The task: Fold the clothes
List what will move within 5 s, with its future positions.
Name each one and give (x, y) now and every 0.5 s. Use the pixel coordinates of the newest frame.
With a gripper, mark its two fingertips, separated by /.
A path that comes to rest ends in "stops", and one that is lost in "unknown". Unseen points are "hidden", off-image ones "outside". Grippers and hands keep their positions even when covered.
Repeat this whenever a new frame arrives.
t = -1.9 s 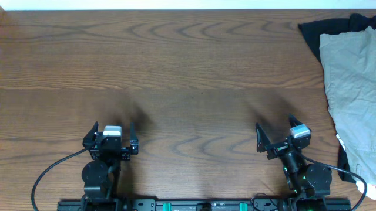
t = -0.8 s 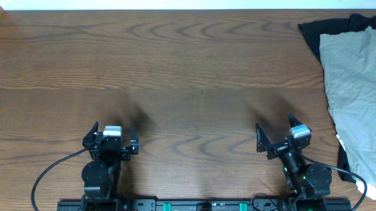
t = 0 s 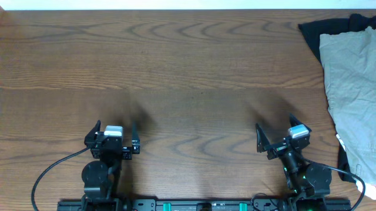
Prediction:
khaki green shorts: (356, 98) (356, 98) (356, 98) (356, 98) (356, 98) (356, 98) (356, 98) (356, 98) (357, 98) (354, 88) (325, 82)
robot's left gripper: (102, 122)/(134, 124) (97, 100)/(131, 103) (111, 65)/(142, 70) (115, 68)/(145, 70) (116, 73)/(145, 73) stops
robot's right gripper: (257, 124)/(286, 115) (258, 115)/(287, 109) (253, 78)/(281, 75) (264, 75)/(292, 81) (326, 96)/(353, 115) (334, 126)/(359, 143) (335, 130)/(356, 148) (341, 130)/(359, 144) (345, 138)/(345, 138) (352, 66)/(352, 66) (238, 53)/(238, 53)

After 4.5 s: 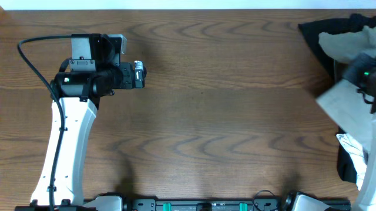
khaki green shorts: (354, 88) (325, 82) (296, 77) (279, 73) (279, 73) (242, 74) (204, 74) (190, 78) (187, 79) stops
robot's left gripper: (116, 71)/(145, 71) (116, 71)/(145, 72) (116, 72)/(146, 71) (166, 69)/(188, 70) (186, 77)/(201, 77) (207, 86)/(208, 86) (137, 70)/(138, 70) (102, 83)/(115, 74) (149, 104)/(164, 97) (175, 110)/(178, 109) (166, 133)/(166, 132)
robot's right gripper: (352, 66)/(352, 66) (238, 53)/(238, 53) (200, 55)/(214, 54) (254, 51)/(269, 55) (254, 58)/(269, 62) (254, 58)/(269, 62) (260, 61)/(276, 65) (264, 60)/(283, 64) (262, 66)/(280, 70) (266, 67)/(277, 69) (266, 69)/(277, 71)

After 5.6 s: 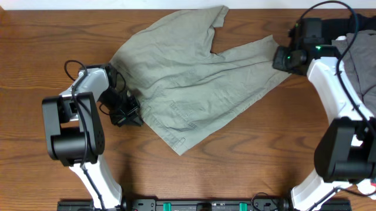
khaki green shorts: (187, 79) (187, 80) (190, 85) (194, 91) (193, 92) (189, 95) (164, 107) stops
robot's left gripper: (142, 124)/(143, 124) (138, 103)/(149, 98) (143, 103)/(157, 98) (151, 120)/(166, 118) (159, 134)/(160, 134) (147, 141)/(148, 140) (99, 131)/(100, 131) (99, 114)/(103, 112) (128, 102)/(135, 100) (136, 110)/(143, 108) (136, 109)/(143, 108)
robot's right gripper: (281, 62)/(282, 62) (279, 70)/(279, 70) (284, 113)/(284, 113) (277, 89)/(279, 90) (282, 73)/(283, 73) (281, 72)/(282, 72) (268, 51)/(274, 53) (232, 63)/(241, 64) (233, 73)/(242, 74) (235, 72)/(244, 72) (238, 72)/(238, 72)

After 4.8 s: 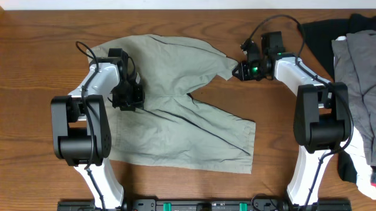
khaki green shorts: (164, 107) (167, 107) (169, 107) (171, 107) (173, 107) (174, 108) (175, 109) (176, 109) (176, 109) (176, 109) (178, 106)
robot's right gripper: (234, 73)/(236, 73) (244, 56)/(244, 56) (247, 61)/(247, 61) (253, 61)/(253, 61) (256, 54)/(256, 54) (271, 79)/(271, 79) (279, 80)/(292, 75) (254, 68)/(262, 70) (250, 64)/(257, 66) (246, 62)/(246, 62) (259, 38)/(259, 38)

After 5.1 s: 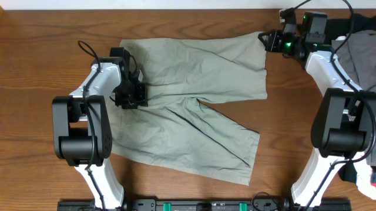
khaki green shorts: (179, 105) (176, 106) (176, 107) (176, 107) (177, 109) (177, 109) (177, 109) (193, 102) (206, 96) stops
robot's left gripper: (138, 107)/(147, 106) (137, 108)/(147, 106) (137, 107)/(148, 106) (136, 107)/(148, 105) (136, 107)/(148, 105) (132, 110)/(144, 108) (120, 84)/(140, 81) (119, 85)/(141, 81) (118, 103)/(139, 98) (123, 151)/(143, 141) (136, 174)/(153, 161)
robot's right gripper: (260, 35)/(260, 35) (260, 30)/(274, 33) (257, 71)/(268, 76) (254, 85)/(254, 85) (262, 89)/(272, 91) (256, 93)/(264, 94) (237, 131)/(237, 131) (246, 116)/(246, 116) (264, 95)/(273, 97) (265, 81)/(280, 83) (265, 84)/(281, 86)

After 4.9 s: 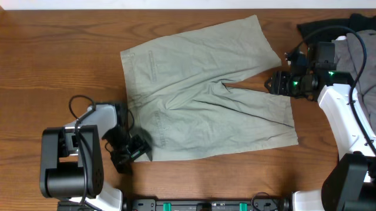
khaki green shorts: (206, 96) (206, 96) (206, 96) (206, 96) (206, 96) (205, 96) (203, 93) (199, 84) (198, 70) (199, 59) (197, 59)
robot's left gripper: (134, 174)/(152, 161) (138, 167)/(152, 155) (128, 161)/(145, 148) (131, 164)/(145, 152) (139, 159)/(143, 156) (139, 159)/(143, 156) (139, 161)/(142, 158) (132, 145)/(134, 143) (122, 91)/(123, 90) (112, 61)/(113, 60) (115, 48)/(118, 46)
robot's right gripper: (265, 84)/(281, 86) (265, 84)/(281, 86) (266, 86)/(281, 89) (267, 90)/(282, 93) (276, 101)/(291, 107) (275, 131)/(290, 141) (279, 135)/(280, 135) (284, 108)/(284, 108) (281, 54)/(281, 54) (266, 34)/(266, 34) (260, 32)/(262, 35)

